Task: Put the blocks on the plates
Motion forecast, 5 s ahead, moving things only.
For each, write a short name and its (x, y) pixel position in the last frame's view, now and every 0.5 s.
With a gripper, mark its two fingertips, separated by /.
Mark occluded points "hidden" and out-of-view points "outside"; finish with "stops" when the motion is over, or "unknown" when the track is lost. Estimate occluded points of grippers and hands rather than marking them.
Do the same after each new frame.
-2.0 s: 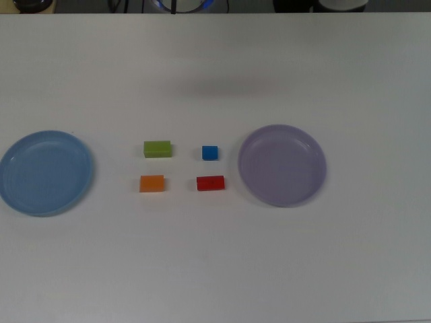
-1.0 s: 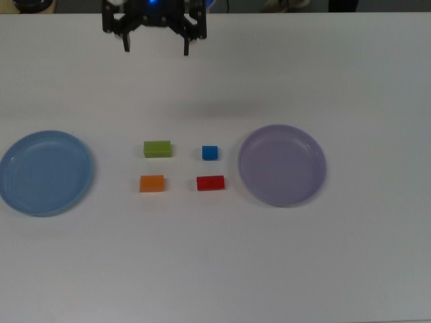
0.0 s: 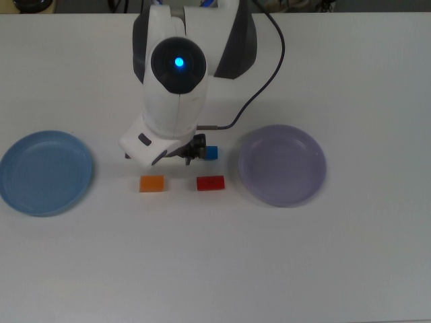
orange block: (152, 184) (152, 184) (152, 184) (153, 183) (111, 179) (48, 168) (54, 186) (56, 192) stops
gripper: (143, 159)/(186, 159) (143, 177)/(184, 177) (139, 184)/(176, 183) (145, 187)/(166, 187) (98, 181)/(123, 183) (37, 165)/(62, 170) (43, 167)/(78, 174) (111, 132)/(153, 135) (136, 139)/(174, 138) (145, 151)/(177, 148) (155, 155)/(182, 152)

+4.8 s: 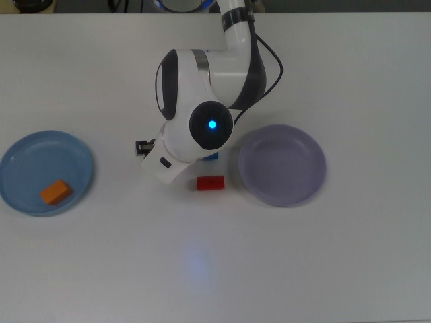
green block: hidden (188, 151) (101, 160) (80, 164) (63, 167) stops
red block: (211, 183) (211, 183) (211, 183) (211, 183) (211, 183) (211, 183) (212, 183) (217, 183) (230, 181) (262, 175) (279, 174)
gripper: (147, 152)/(175, 150) (173, 152)/(201, 148) (88, 159)/(120, 162) (48, 158)/(78, 164) (48, 158)/(92, 166) (154, 169)/(195, 169) (190, 178)/(228, 177) (203, 181)/(237, 180) (206, 185)/(234, 184) (252, 174)/(280, 170) (263, 166)/(300, 160)

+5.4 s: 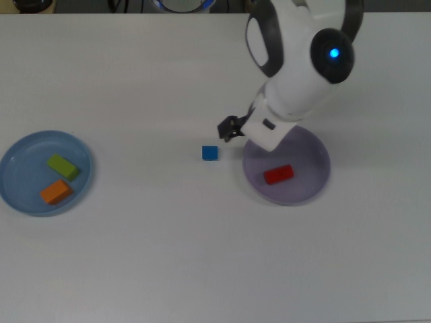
blue cube: (210, 153) hidden hidden hidden (236, 151) (259, 159) stops
gripper: (228, 138)/(265, 133) (190, 142)/(227, 139) (188, 153)/(223, 150) (196, 156)/(215, 154) (228, 154)/(244, 152) (252, 149)/(278, 145) (212, 124)/(257, 124) (147, 116)/(194, 119) (158, 91)/(207, 94) (145, 70)/(196, 75) (121, 11)/(177, 19)

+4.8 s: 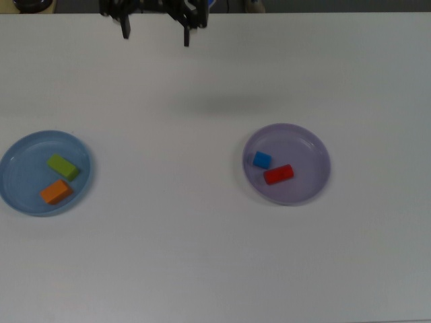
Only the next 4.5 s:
gripper: (129, 33)/(184, 40) outside/(180, 5) outside outside outside outside outside stops

